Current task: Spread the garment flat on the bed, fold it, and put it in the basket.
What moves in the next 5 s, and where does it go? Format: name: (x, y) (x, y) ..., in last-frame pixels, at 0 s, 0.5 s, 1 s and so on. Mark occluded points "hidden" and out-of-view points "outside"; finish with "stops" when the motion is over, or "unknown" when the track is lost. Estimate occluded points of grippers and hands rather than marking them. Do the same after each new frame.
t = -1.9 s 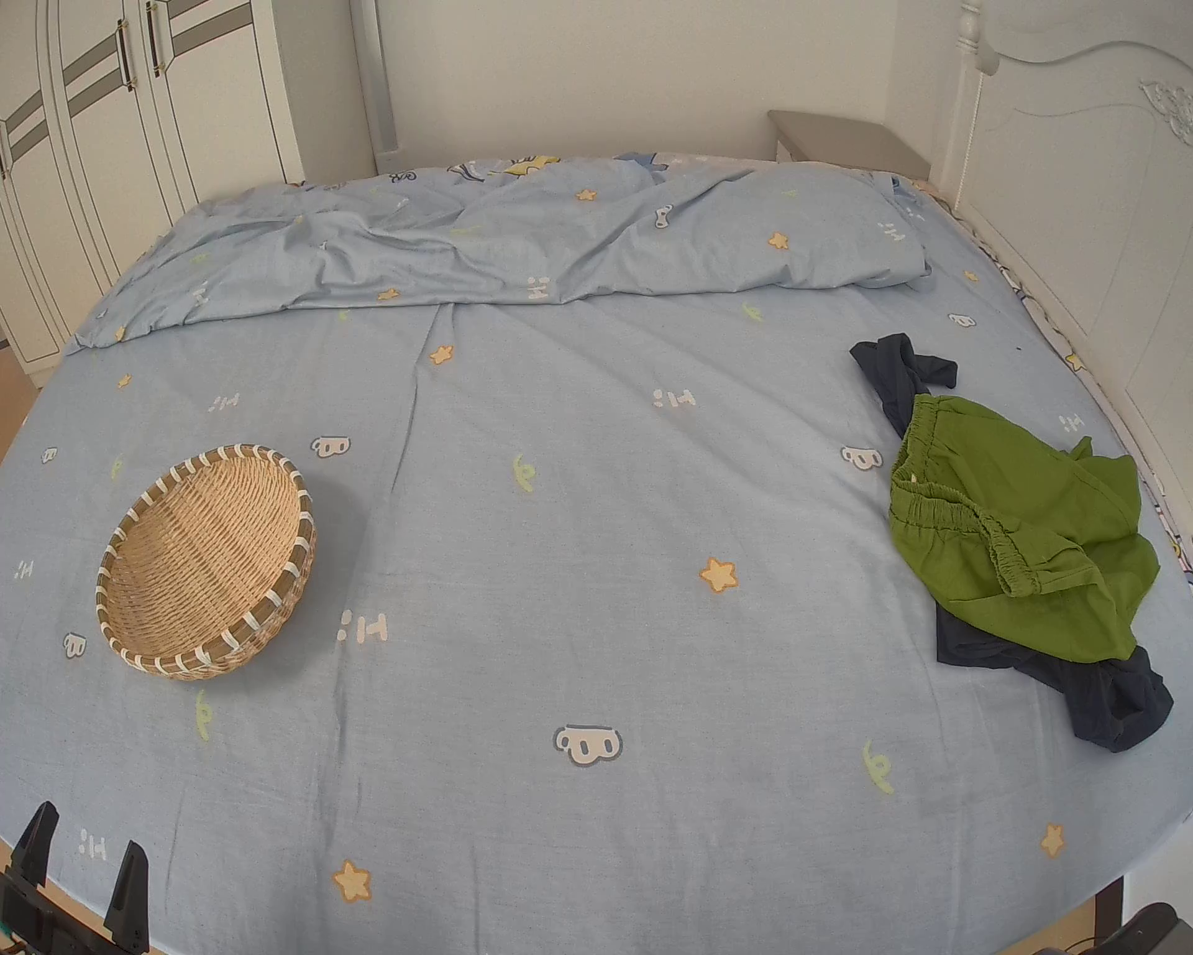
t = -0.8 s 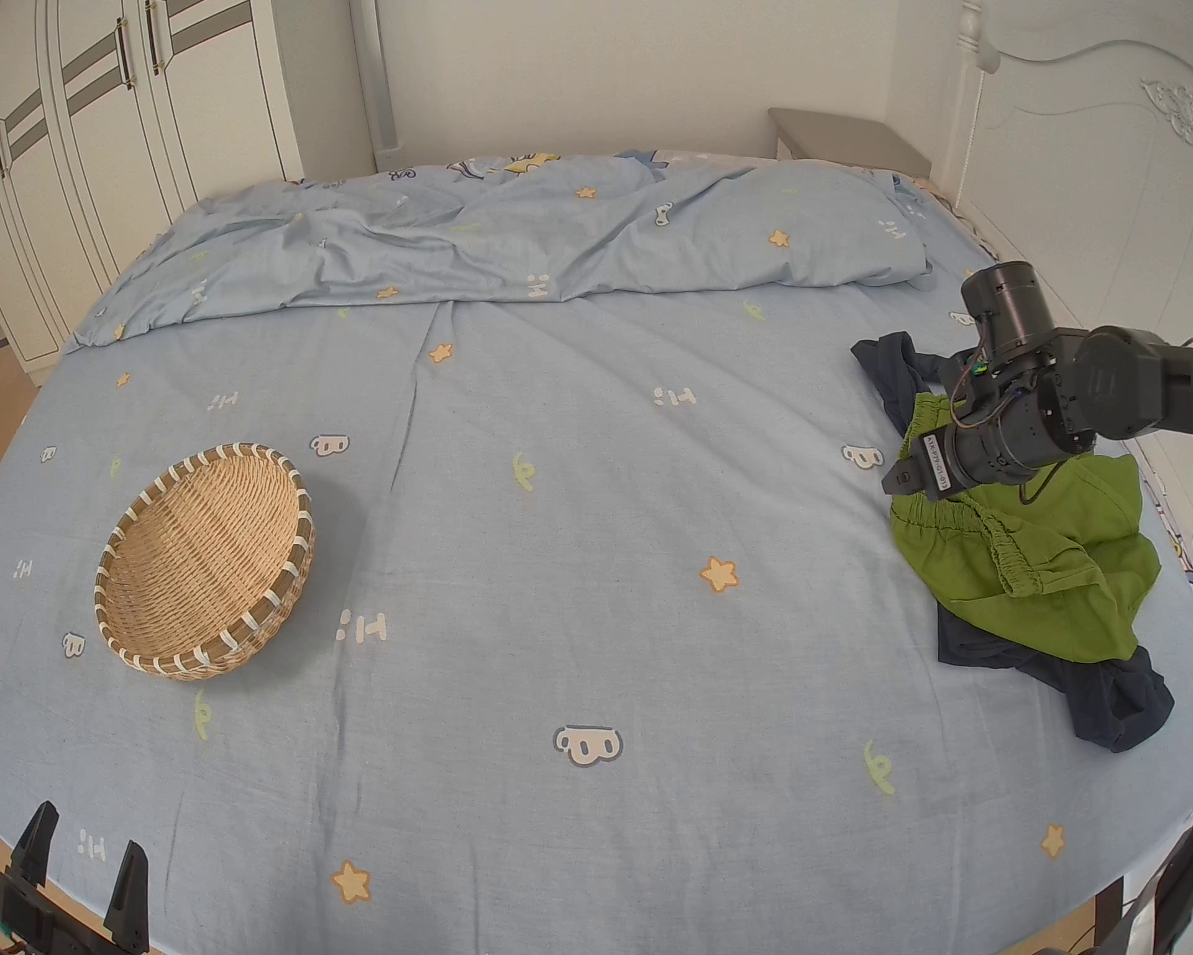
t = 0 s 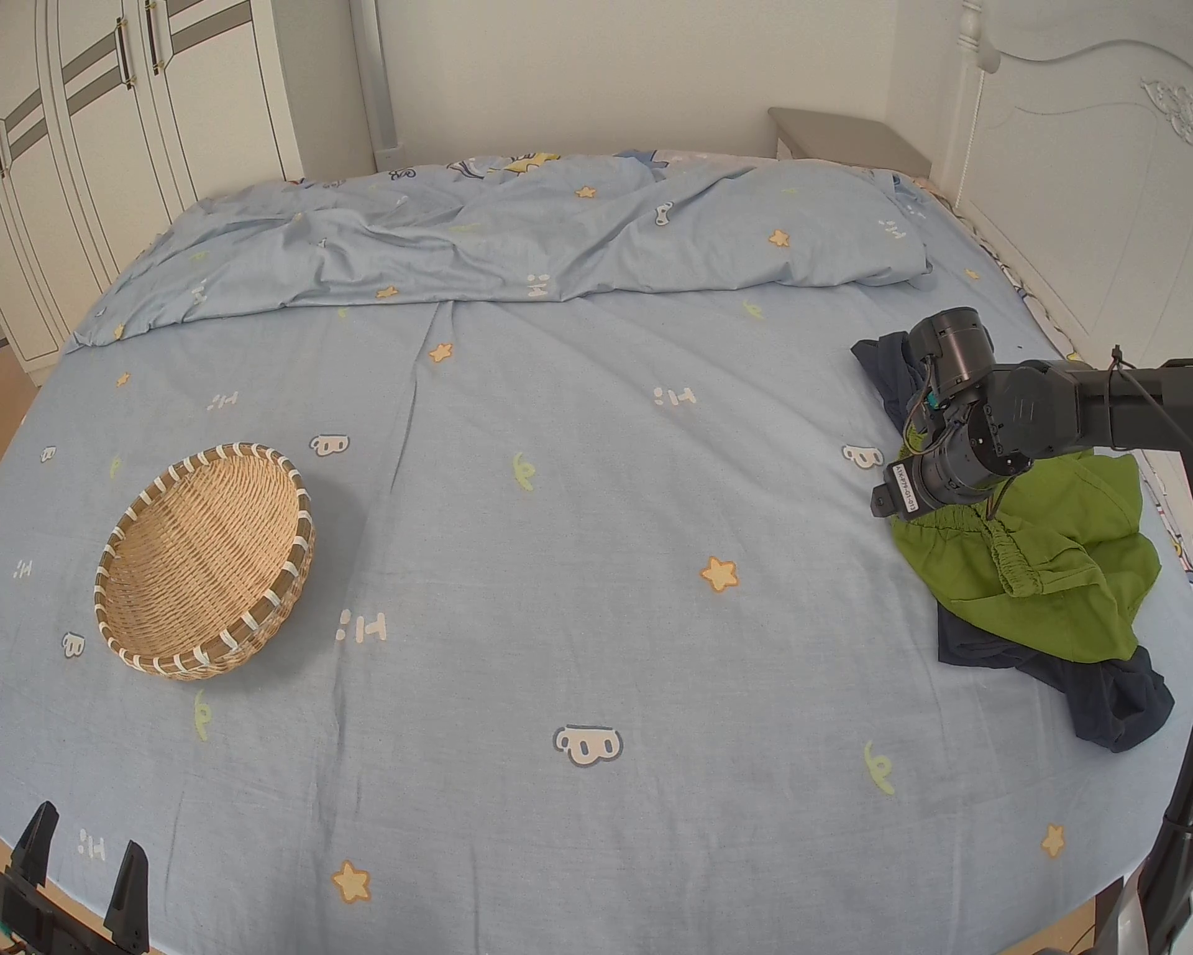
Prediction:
green shorts: (1021, 528) (1023, 530) (1029, 539) (951, 567) (874, 595) (792, 642) (779, 683) (774, 699) stops
dark navy garment: (1014, 552) (1014, 552) (1014, 552) (1003, 551) (992, 549) (981, 548) stops
robot's left gripper: (84, 853) (84, 853) (84, 853) (84, 853) (84, 853) (84, 853) (84, 853) (84, 853) (85, 853) (60, 836) (121, 756)
robot's right gripper: (924, 489) (916, 506) (920, 509) (911, 461) (740, 469) (526, 553) (515, 680) (582, 730) (879, 383) (1028, 359) (1047, 472)

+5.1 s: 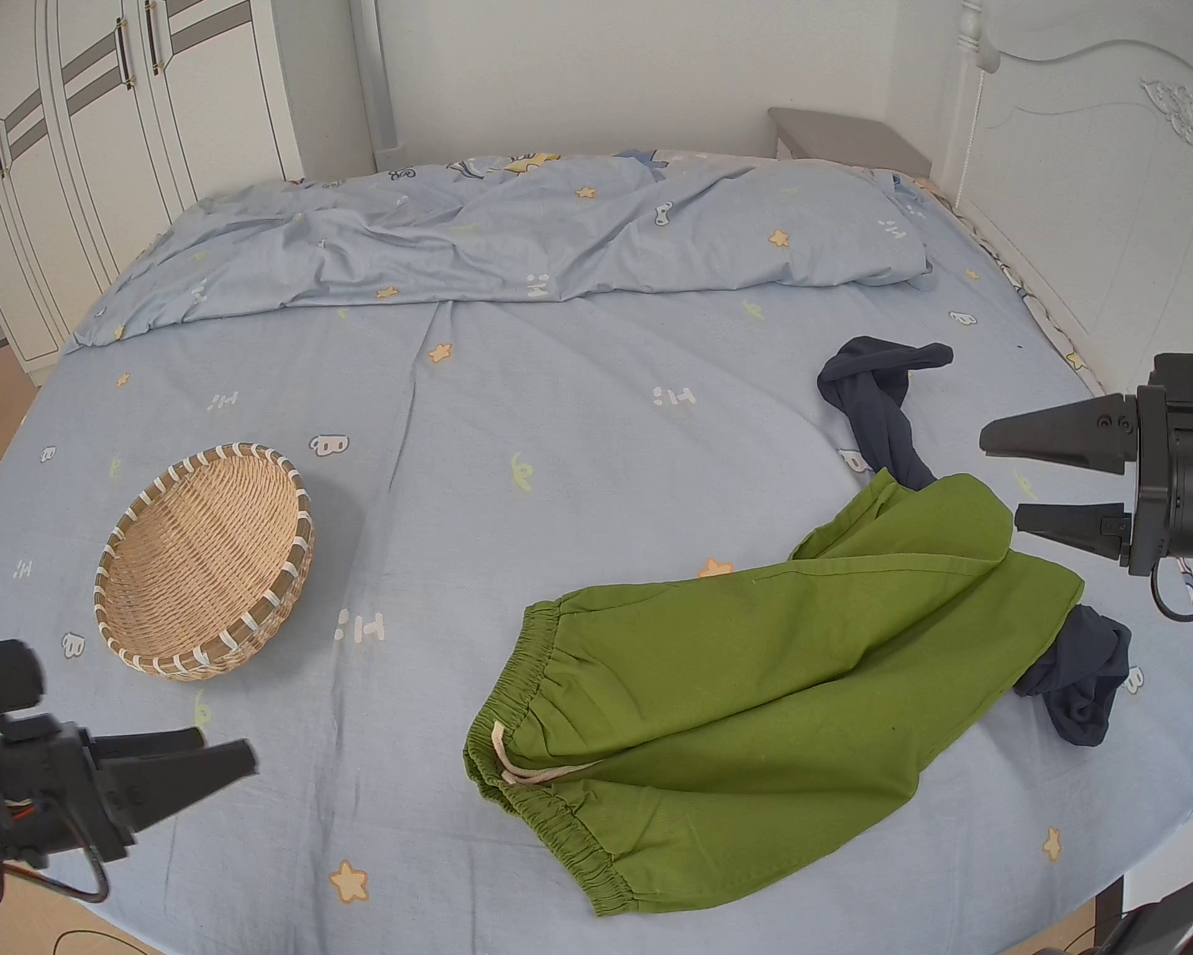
green shorts: (774, 699) (774, 699) (774, 699) (774, 699) (774, 699) (763, 701) (745, 704) (702, 712) (641, 723) (617, 727) (617, 727)
robot's left gripper: (179, 756) (500, 873) (577, 927) (601, 889) (619, 853) (601, 882) (535, 860) (382, 839) (302, 811) stops
robot's right gripper: (1044, 486) (1028, 528) (1020, 545) (1020, 543) (1016, 549) (1016, 550) (1017, 547) (1026, 556) (1004, 707) (974, 757) (948, 802)

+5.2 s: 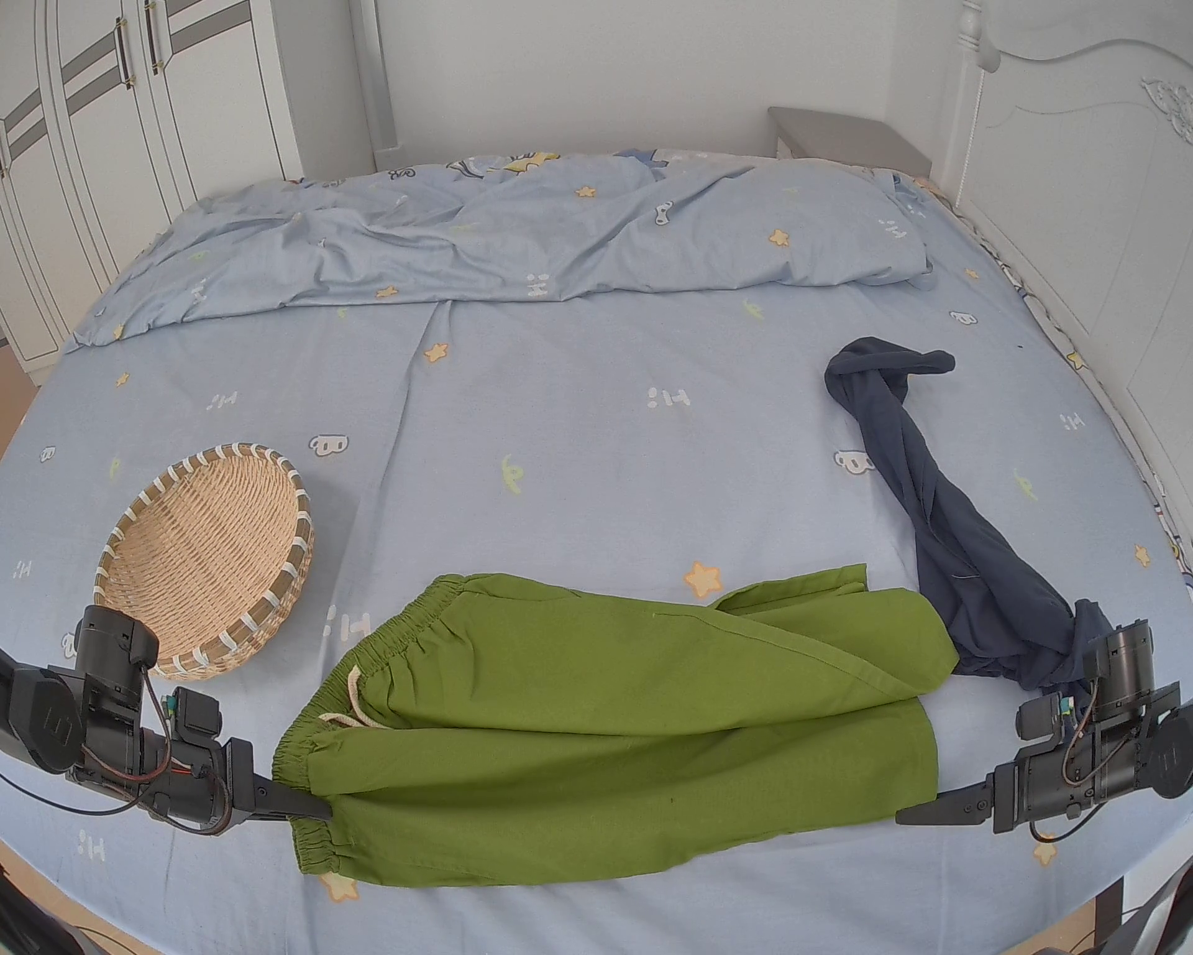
green shorts: (617, 727) (617, 727) (617, 727) (617, 729) (613, 742) (611, 788) (626, 809) stops
robot's left gripper: (301, 806) (301, 810) (301, 809) (301, 811) (295, 833) (274, 862) (303, 892) (308, 898) (306, 898) (250, 814) (281, 626)
robot's right gripper: (943, 805) (930, 806) (924, 800) (925, 801) (931, 820) (950, 863) (959, 890) (956, 903) (957, 901) (994, 845) (1055, 641)

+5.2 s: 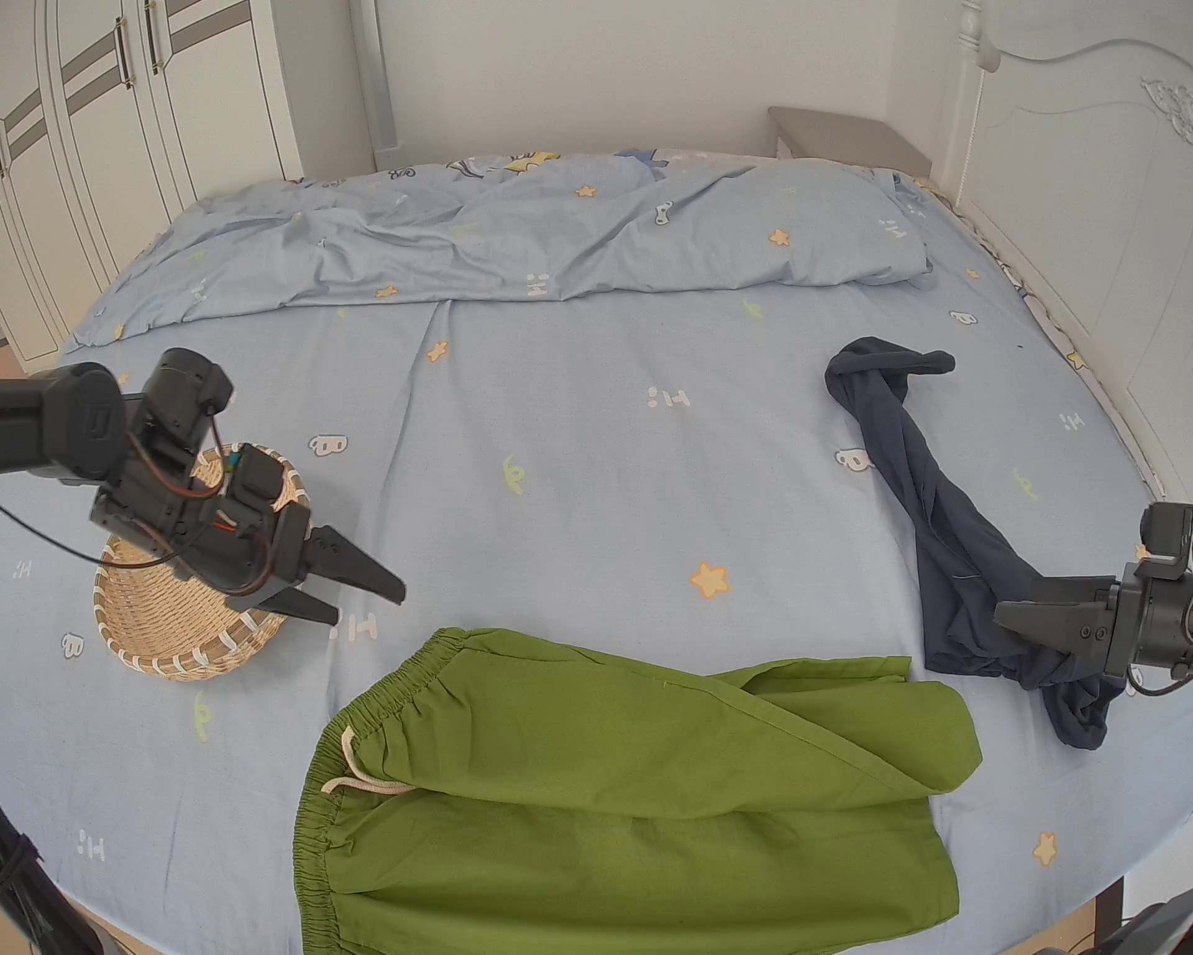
green shorts: (630, 815) (630, 815) (630, 815) (628, 805) (625, 789) (623, 776) (623, 776) (623, 775) (623, 775) (624, 761) (623, 728)
robot's left gripper: (343, 593) (409, 616) (435, 637) (434, 639) (374, 574) (364, 566) (368, 569) (368, 570) (364, 566) (362, 561) (353, 531)
robot's right gripper: (1046, 603) (1016, 610) (1003, 625) (1003, 624) (1005, 621) (1003, 630) (984, 593) (953, 612) (949, 615) (950, 566) (924, 463)

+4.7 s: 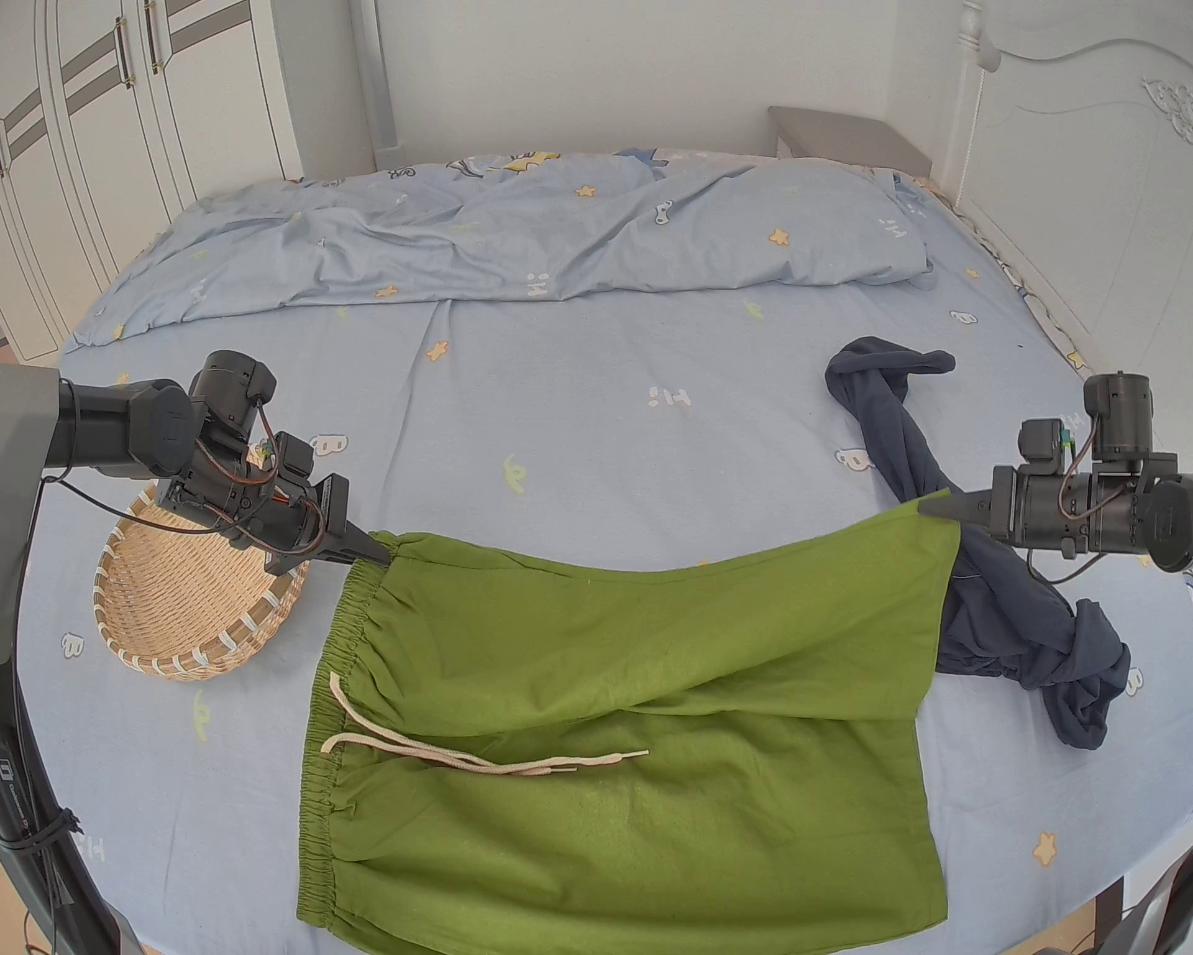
green shorts: (624, 748) (622, 717) (620, 692) (618, 678) (615, 675) (617, 697) stops
robot's left gripper: (364, 549) (344, 522) (330, 510) (317, 501) (317, 495) (323, 474) (301, 504) (293, 733) (300, 878) (298, 871) (302, 847)
robot's right gripper: (947, 511) (903, 454) (883, 421) (870, 387) (863, 392) (862, 394) (907, 461) (946, 651) (953, 753) stops

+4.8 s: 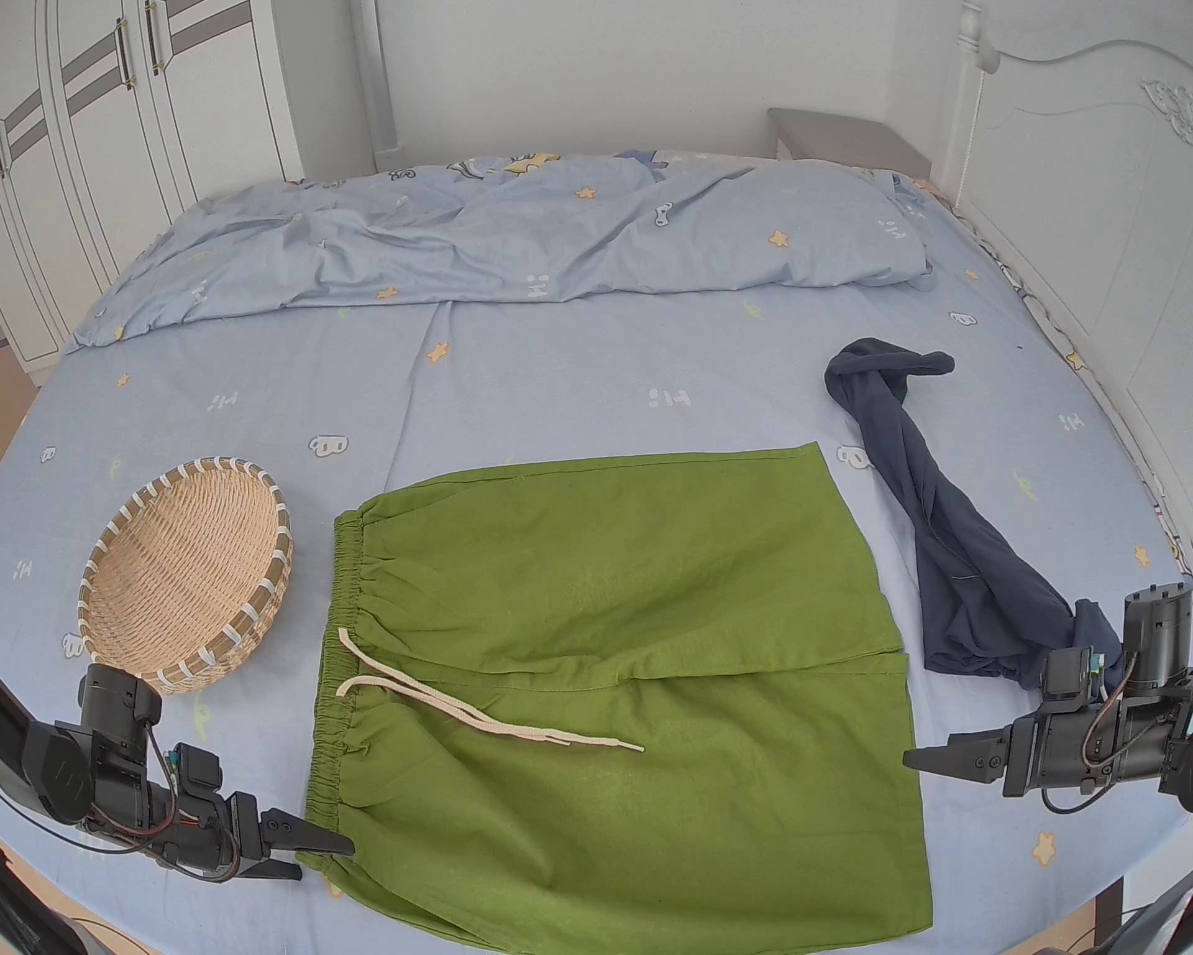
green shorts: (617, 701) (617, 701) (617, 701) (617, 701) (617, 701) (617, 701) (617, 701) (616, 695) (614, 676) (608, 618) (611, 582)
robot's left gripper: (301, 856) (311, 836) (314, 837) (310, 846) (308, 842) (308, 840) (307, 841) (301, 843) (276, 782) (243, 670) (267, 566)
robot's right gripper: (955, 750) (956, 751) (958, 785) (960, 881) (926, 916) (910, 934) (906, 922) (916, 910) (941, 821) (969, 601) (918, 486)

